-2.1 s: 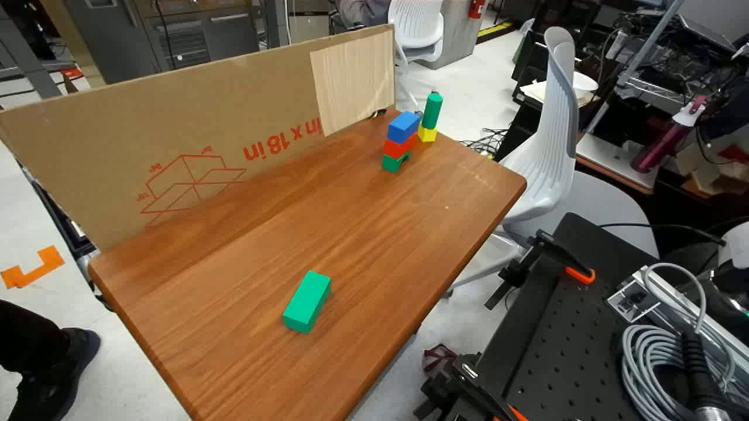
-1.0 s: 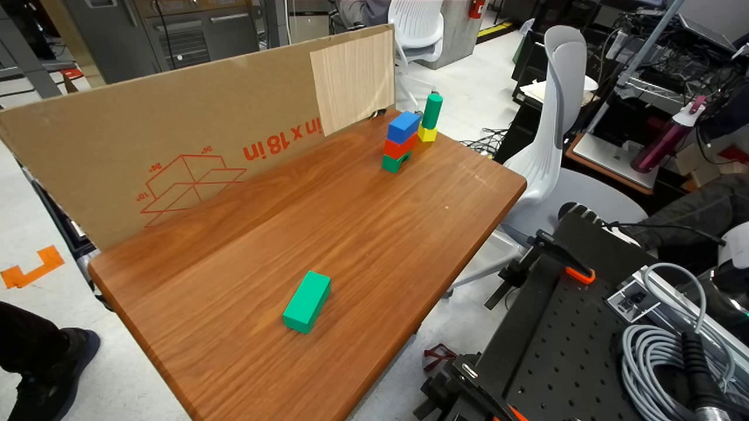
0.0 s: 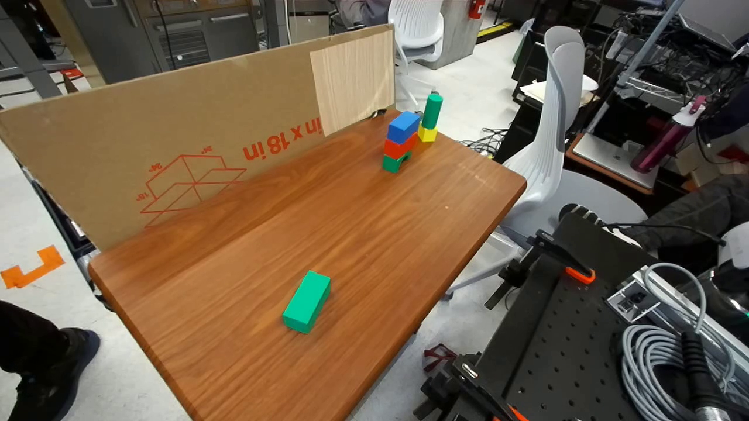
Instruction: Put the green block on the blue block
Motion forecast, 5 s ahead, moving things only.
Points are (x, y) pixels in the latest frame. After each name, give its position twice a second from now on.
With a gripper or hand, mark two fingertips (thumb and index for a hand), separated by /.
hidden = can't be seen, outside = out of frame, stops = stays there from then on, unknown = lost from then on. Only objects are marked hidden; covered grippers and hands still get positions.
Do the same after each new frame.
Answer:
gripper: outside outside (719, 137)/(686, 172) (584, 238)/(541, 279) (487, 262)/(443, 312) (419, 267)/(369, 318) (363, 272)/(312, 331) (335, 261)/(287, 325) (330, 263)/(285, 325) (325, 277)/(295, 321) (354, 241)/(326, 276)

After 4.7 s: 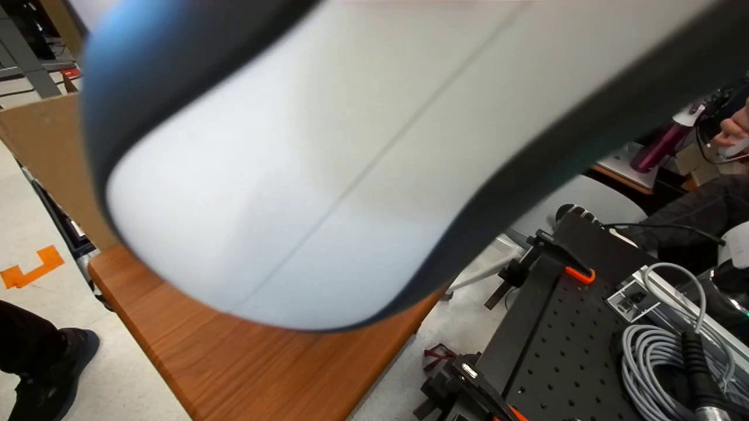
green rectangular block: hidden (365, 214) (399, 169) (435, 122) (450, 109) (453, 104) (444, 98) (430, 94) (415, 98) (402, 110) (398, 113)
human hand: (744, 104)/(734, 118) outside outside outside (745, 39)/(731, 49) (740, 35)/(722, 47) (734, 26)/(714, 42) (727, 20)/(707, 41) (713, 29)/(695, 49) (713, 30)/(695, 50) (738, 20)/(719, 36)
gripper: (335, 267)/(306, 308) (374, 208)/(347, 238) (403, 151)/(373, 173) (446, 114)/(418, 131) (464, 105)/(438, 121) (462, 104)/(436, 118) (457, 95)/(431, 108) (437, 91)/(412, 105) (426, 96)/(401, 111) (414, 108)/(389, 123) (416, 98)/(381, 119)

